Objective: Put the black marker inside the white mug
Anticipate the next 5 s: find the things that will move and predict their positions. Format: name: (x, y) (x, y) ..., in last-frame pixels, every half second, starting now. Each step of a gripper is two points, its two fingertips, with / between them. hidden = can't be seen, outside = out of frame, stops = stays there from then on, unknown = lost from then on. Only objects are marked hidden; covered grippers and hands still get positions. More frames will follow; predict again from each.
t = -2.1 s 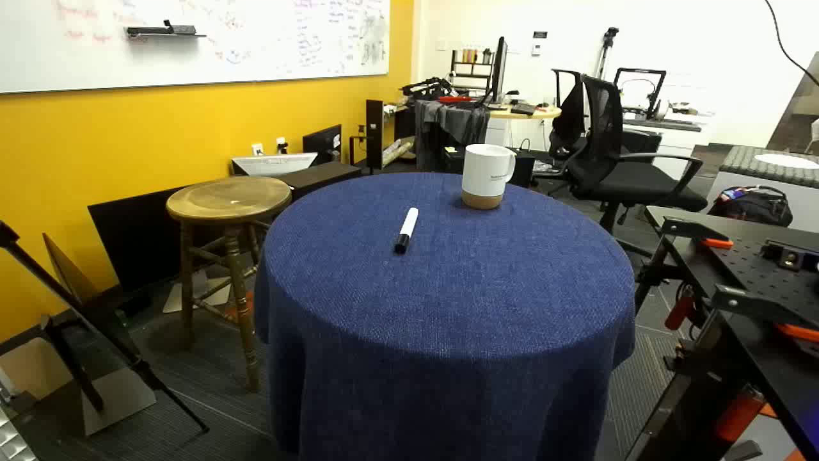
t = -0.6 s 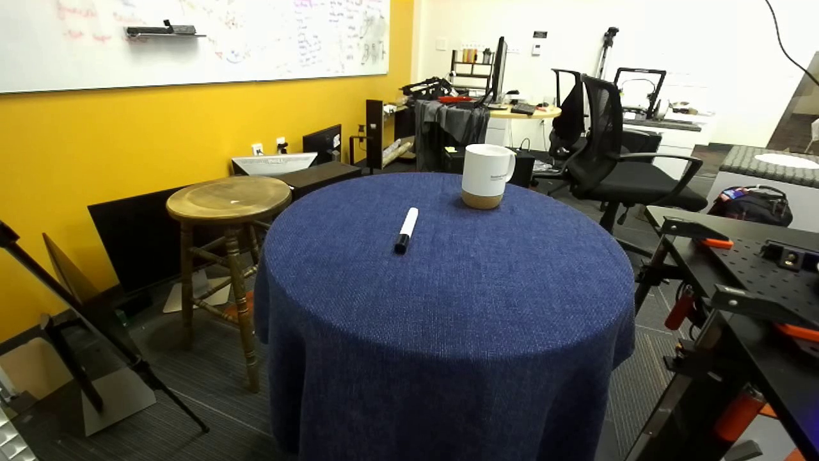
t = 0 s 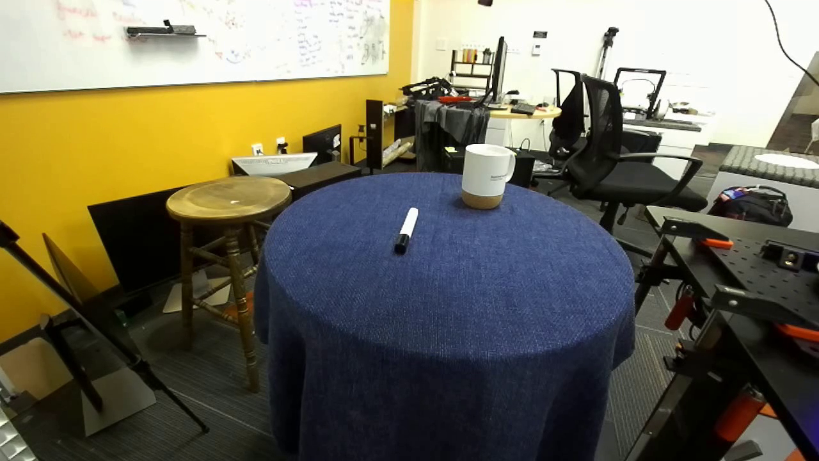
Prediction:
gripper: (479, 6)/outside (472, 37)/(404, 32) (477, 39)/(410, 36) (459, 66)/(396, 58) (447, 132)/(386, 124) (458, 157)/(401, 149) (451, 187)/(399, 176) (444, 203)/(396, 192) (434, 206)/(390, 197) (434, 218)/(393, 212) (432, 225)/(400, 221)

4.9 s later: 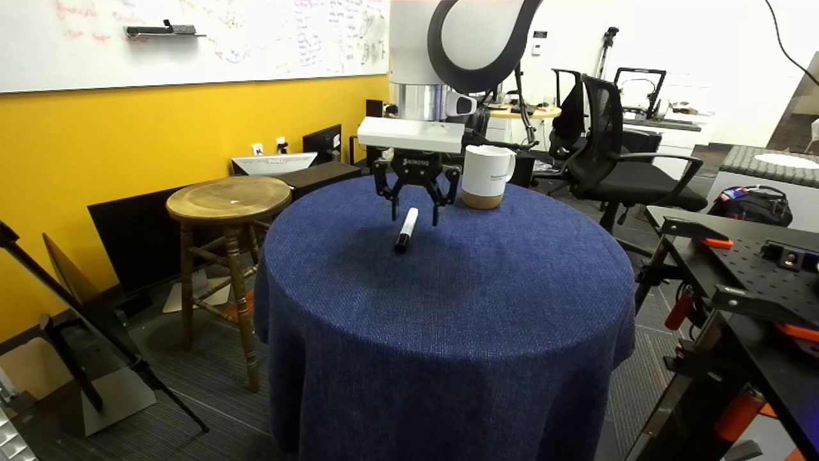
white marker with black cap: (407, 230) (409, 231) (408, 232) (409, 198) (430, 151) (461, 97) (492, 72) (513, 77) (515, 101) (508, 106) (497, 116)
gripper: (434, 224)/(397, 219) (420, 228)/(408, 226) (417, 228)/(407, 227) (416, 204)/(405, 203) (427, 143)/(416, 141) (464, 84)/(452, 83) (503, 61)/(491, 61) (526, 67)/(516, 66) (527, 94)/(517, 93) (525, 98)/(515, 97) (507, 103)/(498, 102)

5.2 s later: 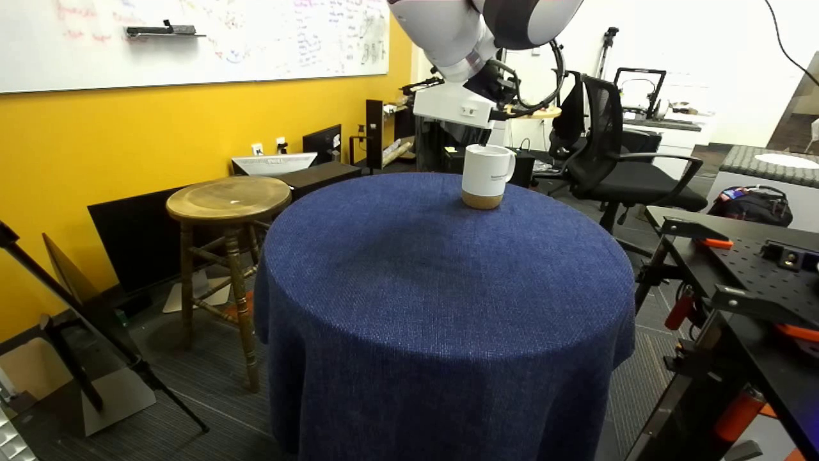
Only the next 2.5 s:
white marker with black cap: (491, 122) (484, 130) (482, 161) stops
gripper: (501, 108)/(493, 107) (491, 118)/(481, 117) (501, 120)/(467, 117) (501, 103)/(458, 98) (485, 86)/(443, 72) (436, 77)/(397, 51)

